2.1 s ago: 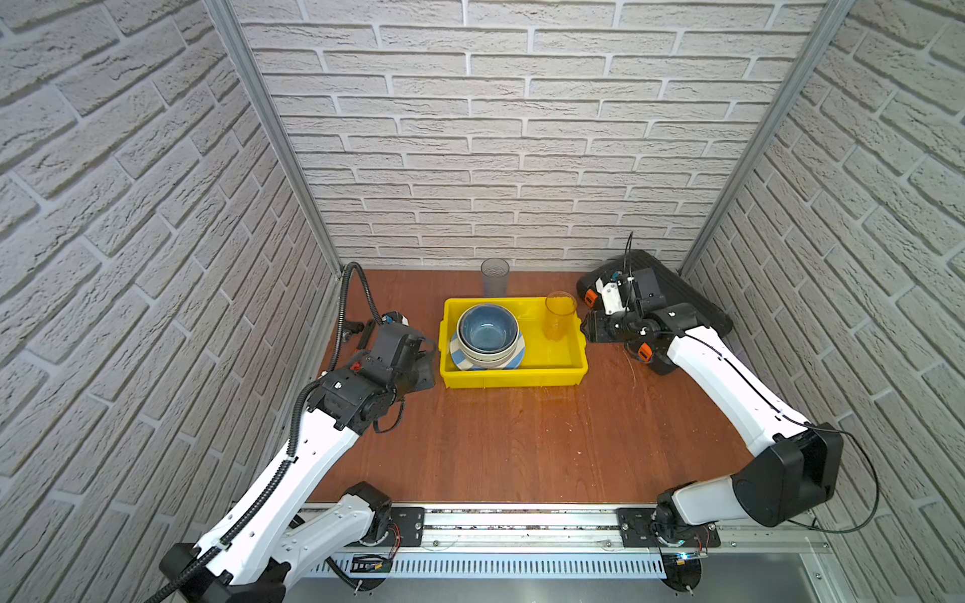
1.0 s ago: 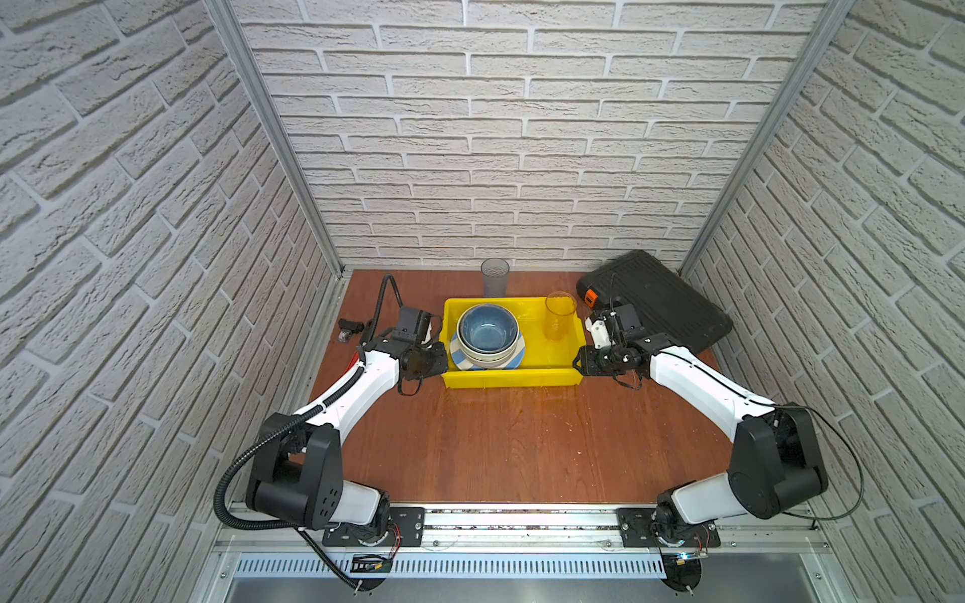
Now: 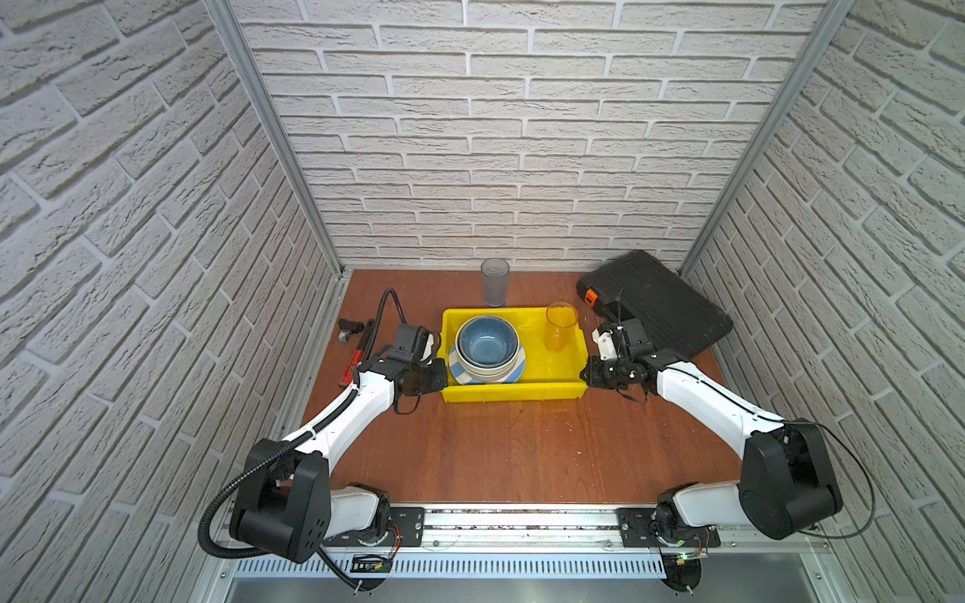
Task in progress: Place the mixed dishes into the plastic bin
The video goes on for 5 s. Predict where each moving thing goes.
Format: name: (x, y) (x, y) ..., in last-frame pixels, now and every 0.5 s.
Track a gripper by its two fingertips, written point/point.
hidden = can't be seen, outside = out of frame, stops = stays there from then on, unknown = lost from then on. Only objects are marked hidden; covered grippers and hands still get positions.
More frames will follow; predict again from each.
yellow plastic bin: (514, 354) (515, 363) (516, 371) stops
stack of blue and white bowls and plates: (487, 351) (488, 360) (488, 370) stops
orange translucent cup: (559, 326) (562, 334) (564, 343) stops
grey translucent cup: (495, 282) (495, 282) (495, 282) (495, 282) (495, 282) (495, 282) (495, 283) (498, 285) (496, 286) (487, 276) (470, 276)
left gripper: (448, 381)/(445, 368) (445, 361)/(440, 347) (441, 340)/(436, 326) (443, 319)/(437, 304) (467, 293)/(460, 279) (490, 267)/(482, 255) (489, 273)/(484, 263) (485, 279)/(484, 270) (483, 285)/(483, 276) (476, 276)/(475, 267) (463, 279)/(464, 269)
right gripper: (581, 378)/(584, 366) (585, 386)/(588, 373) (590, 393)/(593, 380) (595, 400)/(598, 387) (598, 405)/(602, 392) (602, 410)/(606, 398) (601, 410)/(606, 398) (600, 410)/(605, 398) (600, 409)/(604, 397) (599, 400)/(601, 388) (585, 384)/(584, 372)

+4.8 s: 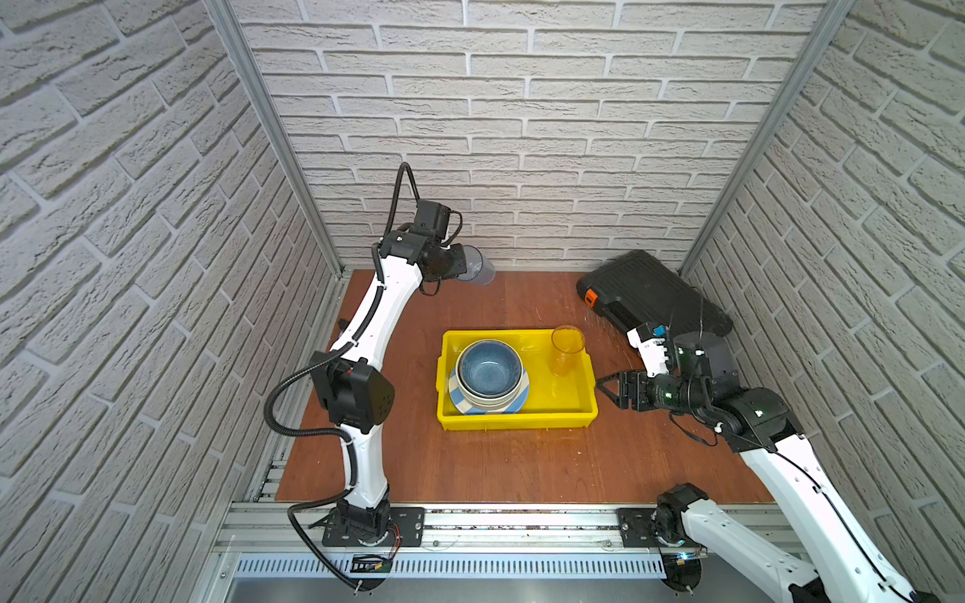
grey translucent cup: (475, 265) (463, 292) hidden hidden hidden hidden (511, 332) (513, 341) (567, 360) (580, 380) (577, 382)
left gripper: (467, 268)/(466, 258) (457, 294)/(460, 285) (480, 318)/(485, 307) (500, 330)/(505, 318) (516, 339)/(520, 327) (516, 344)/(520, 324) (513, 353)/(513, 323) (495, 372)/(501, 338) (457, 392)/(463, 356) (443, 408)/(449, 374) (424, 419)/(430, 384)
right gripper: (599, 390)/(599, 378) (565, 374)/(562, 363) (541, 353)/(540, 343) (529, 351)/(529, 339) (519, 350)/(520, 336) (520, 347)/(521, 335) (526, 339)/(526, 327) (534, 344)/(534, 333) (590, 359)/(590, 348) (594, 375)/(593, 365) (586, 375)/(584, 364)

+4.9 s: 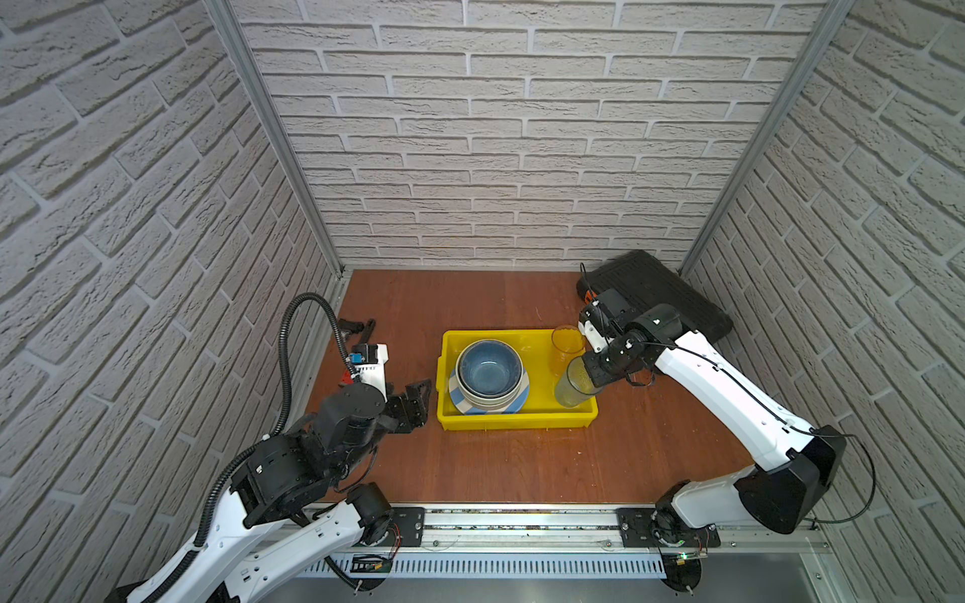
left gripper: (425, 418)/(431, 383) (419, 424)/(423, 388) (417, 427)/(419, 392) (417, 428)/(419, 392) (416, 429)/(418, 393) (420, 428)/(421, 393) (416, 422)/(413, 391) (411, 409)/(406, 382) (401, 397)/(395, 374) (395, 385)/(388, 365) (400, 380)/(393, 359)
right gripper: (587, 374)/(585, 363) (583, 379)/(581, 369) (582, 381)/(579, 371) (583, 384)/(579, 371) (585, 388)/(579, 372) (593, 386)/(587, 366) (603, 391)/(595, 369) (616, 393)/(612, 367) (623, 389)/(625, 363) (616, 382)/(620, 358) (610, 378)/(616, 355)

